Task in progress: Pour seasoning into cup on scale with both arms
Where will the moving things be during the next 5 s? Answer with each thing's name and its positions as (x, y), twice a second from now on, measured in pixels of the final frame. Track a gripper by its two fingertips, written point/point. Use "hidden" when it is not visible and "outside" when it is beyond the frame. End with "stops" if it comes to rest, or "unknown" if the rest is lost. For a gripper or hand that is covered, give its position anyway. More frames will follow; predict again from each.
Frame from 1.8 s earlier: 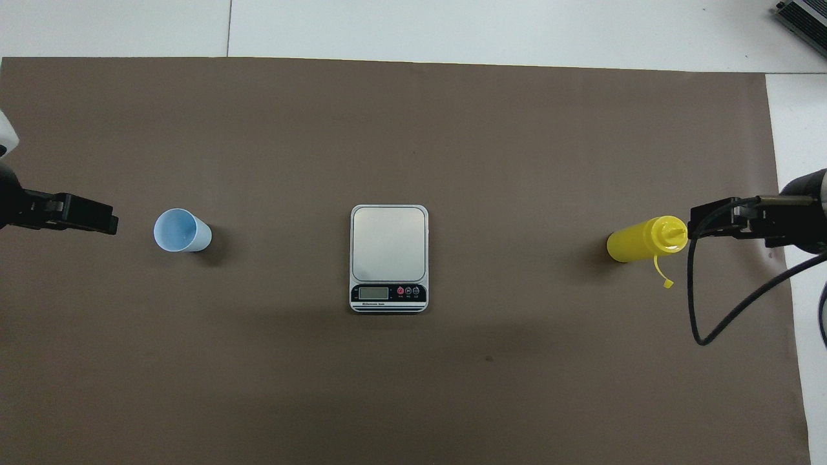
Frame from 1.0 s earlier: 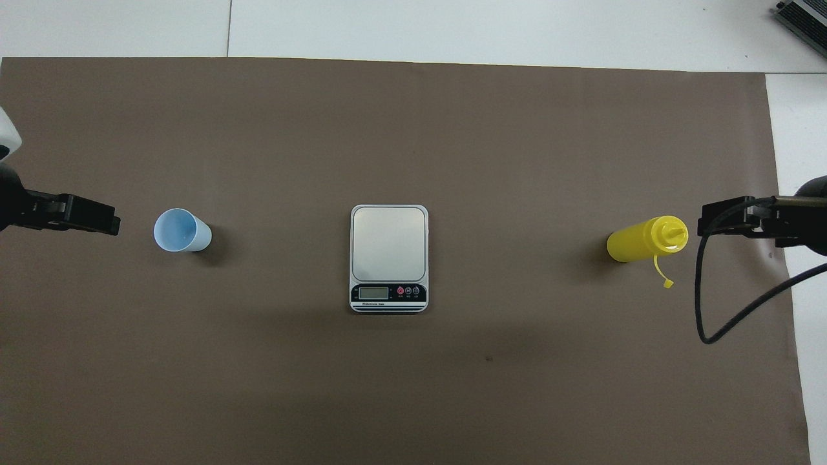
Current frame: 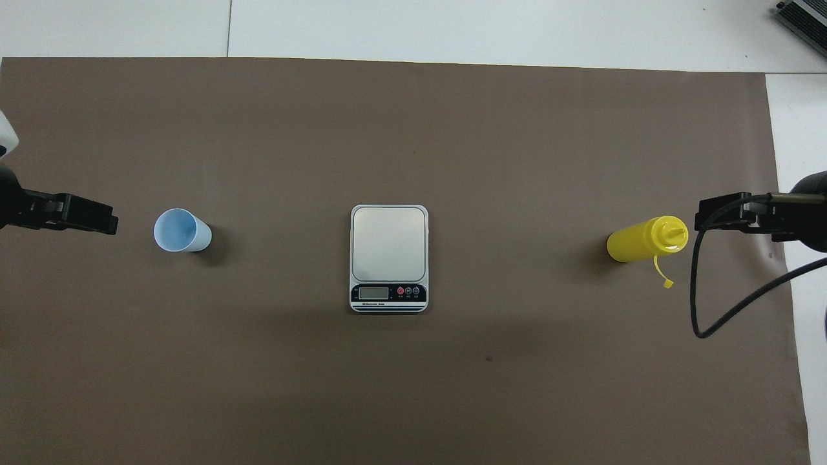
light blue cup: (182, 231) (182, 231) (182, 231) (182, 231) (182, 231) (182, 231) (182, 231) (177, 228) (184, 209) (249, 199) (334, 211)
robot's left gripper: (108, 224)/(36, 220) (109, 205)/(40, 202) (140, 192)/(81, 194) (166, 208)/(114, 219) (178, 224)/(129, 235) (183, 231)/(136, 242) (180, 234)/(151, 241) (165, 235)/(163, 235) (145, 209)/(143, 209) (239, 200)/(237, 200) (318, 210)/(317, 210)

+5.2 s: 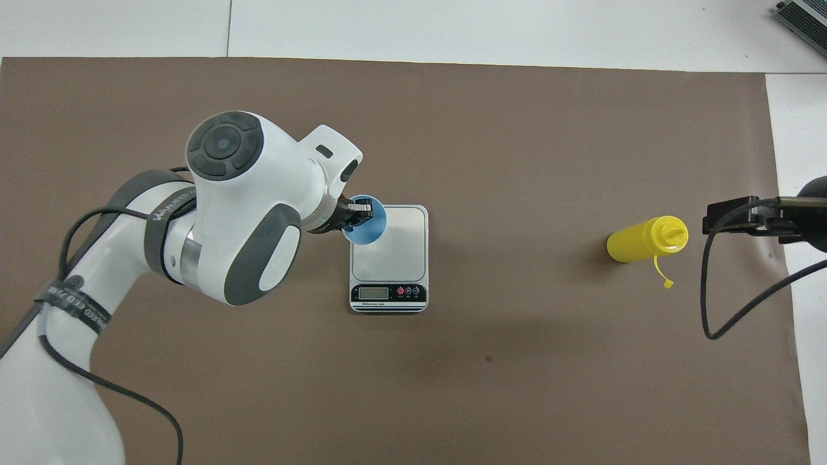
light blue cup: (364, 220) (377, 222) (376, 221) (382, 227) stops
robot's left gripper: (348, 222)/(346, 222) (366, 225)/(364, 225) (358, 222)/(356, 222) (364, 226)/(363, 226) (368, 230)/(366, 230) (378, 221)/(345, 223) (312, 188)/(256, 195) (215, 202)/(151, 201) (159, 212)/(90, 213) (145, 219)/(74, 221) (111, 217)/(40, 217)
robot's right gripper: (782, 233)/(710, 225) (782, 236)/(710, 228) (782, 236)/(710, 229) (783, 236)/(710, 229) (782, 236)/(710, 229) (782, 236)/(709, 230) (783, 233)/(716, 241) (783, 233)/(737, 257) (752, 237)/(721, 271) (722, 239)/(699, 277) (688, 232)/(668, 271)

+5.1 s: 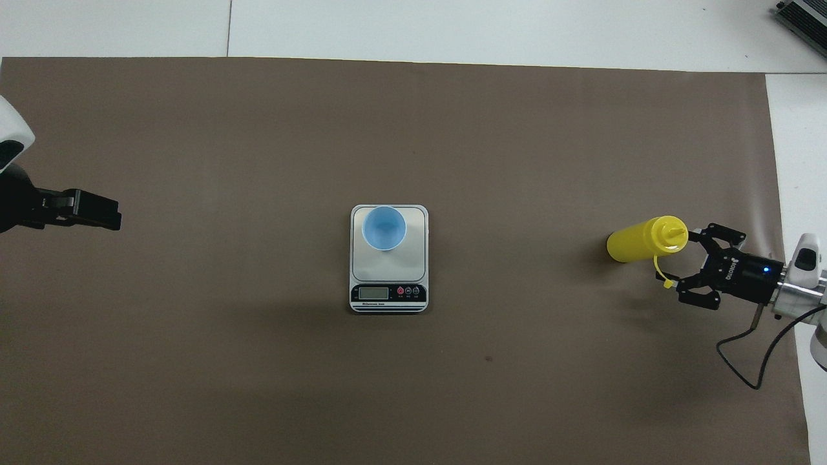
yellow squeeze bottle: (647, 239) (647, 239) (646, 237) (648, 222) (659, 190) (635, 182) (599, 176) (566, 170) (530, 169) (510, 165) (472, 165)
robot's left gripper: (111, 220)/(40, 220) (103, 223)/(30, 223) (107, 225)/(34, 226) (99, 226)/(24, 226) stops
robot's right gripper: (675, 232)/(657, 271) (655, 226)/(638, 265) (633, 218)/(618, 258) (627, 213)/(617, 240) (637, 179)/(630, 206) (618, 177)/(615, 206) (587, 169)/(584, 198) (564, 156)/(560, 185) (531, 152)/(529, 181) (511, 146)/(513, 175) (465, 148)/(474, 175)

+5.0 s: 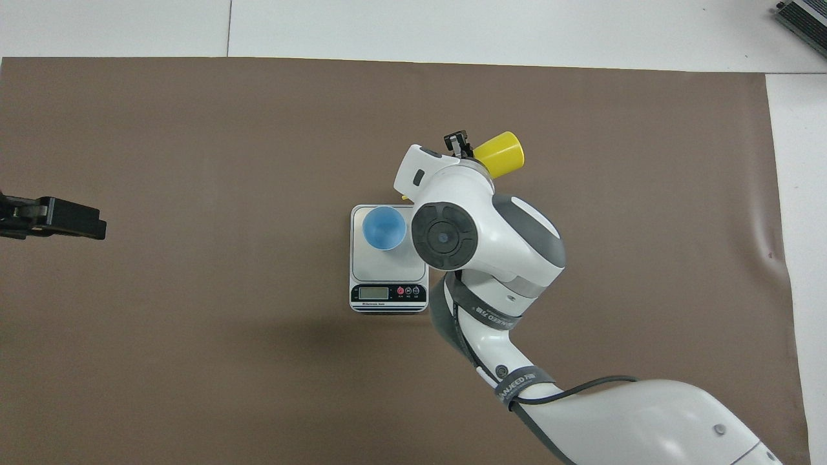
yellow squeeze bottle: (473, 165) (460, 163) (457, 164) (456, 164) (454, 166) (460, 165) (478, 165) (492, 170) (531, 169) (602, 183) (640, 218)
robot's right gripper: (467, 148)/(476, 175) (451, 146)/(465, 170) (448, 147)/(464, 170) (448, 146)/(464, 170) (445, 149)/(461, 173) (448, 145)/(463, 171) (480, 145)/(484, 174) (503, 151)/(494, 180) (532, 161)/(517, 186) (595, 174)/(581, 198) (625, 205)/(613, 228)

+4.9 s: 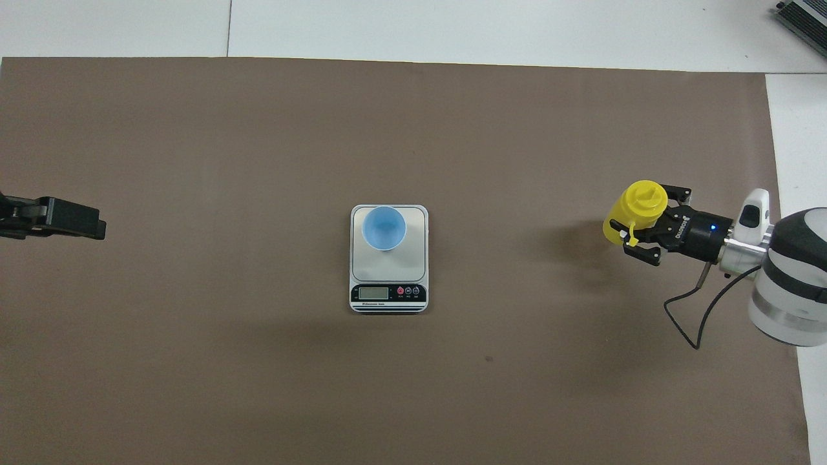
yellow squeeze bottle: (636, 213) (654, 238) (657, 247) stops
robot's right gripper: (619, 197)/(607, 220) (638, 224)/(628, 247) (646, 221)/(629, 260) (662, 247)/(649, 288) (720, 244)/(707, 288) (761, 231)/(742, 276) (746, 221)/(713, 262) (738, 217)/(686, 247) (757, 189)/(691, 210) (747, 184)/(676, 190) (728, 216)/(657, 218)

